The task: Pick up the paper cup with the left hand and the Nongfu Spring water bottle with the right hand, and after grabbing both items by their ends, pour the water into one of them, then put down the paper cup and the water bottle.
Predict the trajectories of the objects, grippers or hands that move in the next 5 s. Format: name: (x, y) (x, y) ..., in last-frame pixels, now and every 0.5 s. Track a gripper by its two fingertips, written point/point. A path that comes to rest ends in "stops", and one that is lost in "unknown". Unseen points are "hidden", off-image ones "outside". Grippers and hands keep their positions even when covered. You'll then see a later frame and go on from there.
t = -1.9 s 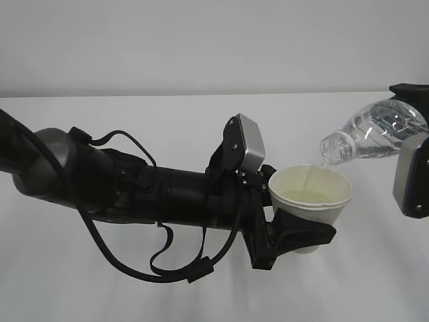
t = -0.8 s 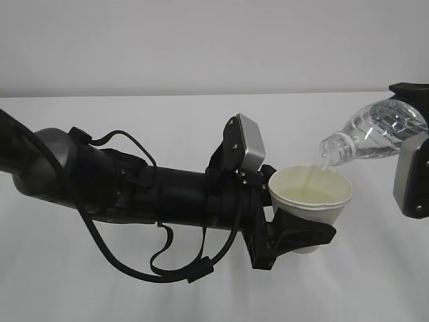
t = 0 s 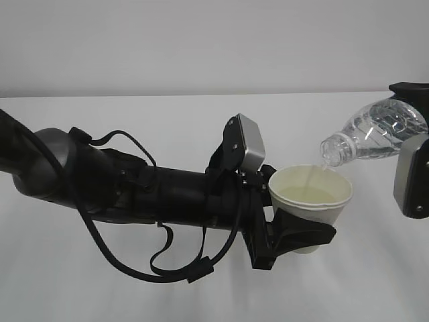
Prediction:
white paper cup: (310, 206) (309, 205) (309, 204) (308, 203) (306, 202) (306, 199) (307, 196) (308, 196) (308, 196) (309, 194) (309, 192)
clear water bottle with green label: (387, 128) (388, 127) (390, 121) (396, 105) (405, 88) (411, 85) (415, 92) (417, 104) (412, 117) (405, 124) (394, 127)
robot's left gripper: (321, 203)/(335, 233) (321, 203)/(335, 233) (321, 202)/(335, 231) (321, 201)/(335, 230) (316, 198)/(332, 226) (316, 198)/(332, 226) (318, 193)/(333, 221) (319, 194)/(334, 222) (319, 193)/(334, 222) (320, 193)/(335, 222) (321, 188)/(337, 216)
robot's right gripper: (391, 118)/(394, 87) (391, 118)/(394, 87) (390, 118)/(397, 86) (386, 117)/(403, 86) (382, 114)/(408, 89) (381, 113)/(410, 95) (380, 110)/(410, 98) (399, 120)/outside (385, 123)/(414, 118) (372, 143)/(399, 141) (354, 143)/(379, 141)

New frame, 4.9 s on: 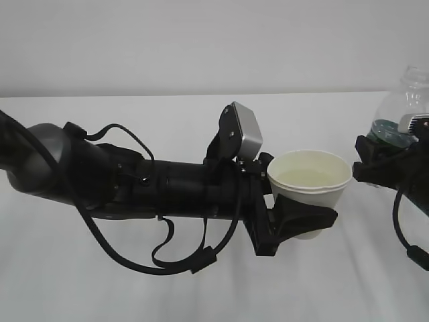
white paper cup: (309, 192) (309, 191) (309, 190) (309, 190) (309, 190) (309, 190) (309, 190) (309, 190) (308, 187) (308, 182) (306, 176)
clear water bottle with green label: (398, 127) (382, 127) (365, 127) (358, 132) (354, 137) (349, 138) stops
robot's left gripper: (321, 189)/(337, 217) (321, 188)/(337, 215) (321, 188)/(337, 215) (321, 187)/(337, 215) (321, 187)/(337, 215) (321, 187)/(337, 215) (321, 187)/(337, 215) (321, 187)/(337, 215) (320, 183)/(336, 210) (321, 178)/(338, 204) (320, 174)/(338, 198)
robot's right gripper: (359, 143)/(384, 141) (345, 141)/(368, 139) (335, 141)/(358, 139) (331, 147)/(353, 145) (328, 148)/(354, 146) (320, 148)/(351, 142) (323, 149)/(354, 141) (330, 148)/(364, 141) (347, 157)/(383, 149) (368, 157)/(408, 149) (374, 181)/(415, 170)

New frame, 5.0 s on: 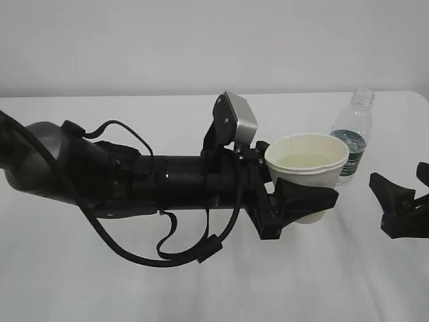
white paper cup: (306, 176) (264, 172) (222, 168) (177, 162) (148, 147) (130, 146) (121, 156) (101, 138) (74, 139) (60, 152) (62, 150)
robot's left gripper: (319, 172)/(337, 196) (285, 148)/(300, 168) (235, 159)/(248, 176) (187, 156)/(200, 170) (160, 140)/(173, 152) (144, 146)/(157, 157) (132, 151)/(147, 160) (110, 134)/(128, 140) (81, 138)/(102, 141) (64, 155)/(87, 156) (68, 150)/(90, 151)

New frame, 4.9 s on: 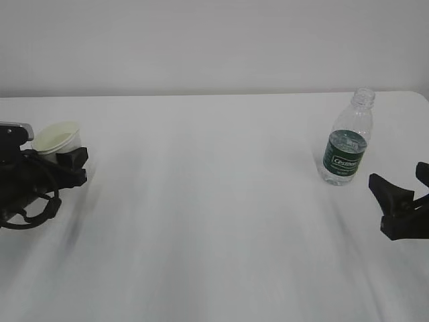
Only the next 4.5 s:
white paper cup: (60, 150) (73, 152) (75, 151) (78, 151) stops
robot's left gripper: (66, 151)/(88, 152) (77, 152)/(98, 153) (82, 148)/(103, 149) (78, 148)/(107, 150) (74, 165)/(104, 165) (59, 178)/(90, 178) (49, 145)/(81, 145) (22, 98)/(57, 97) outside/(32, 57) outside
robot's right gripper: (373, 181)/(414, 170) (373, 182)/(414, 169) (372, 185)/(413, 173) (371, 186)/(412, 174) (371, 186)/(412, 174) (358, 191)/(397, 176) (359, 140)/(400, 125) (368, 89)/(411, 76) (401, 37)/outside outside

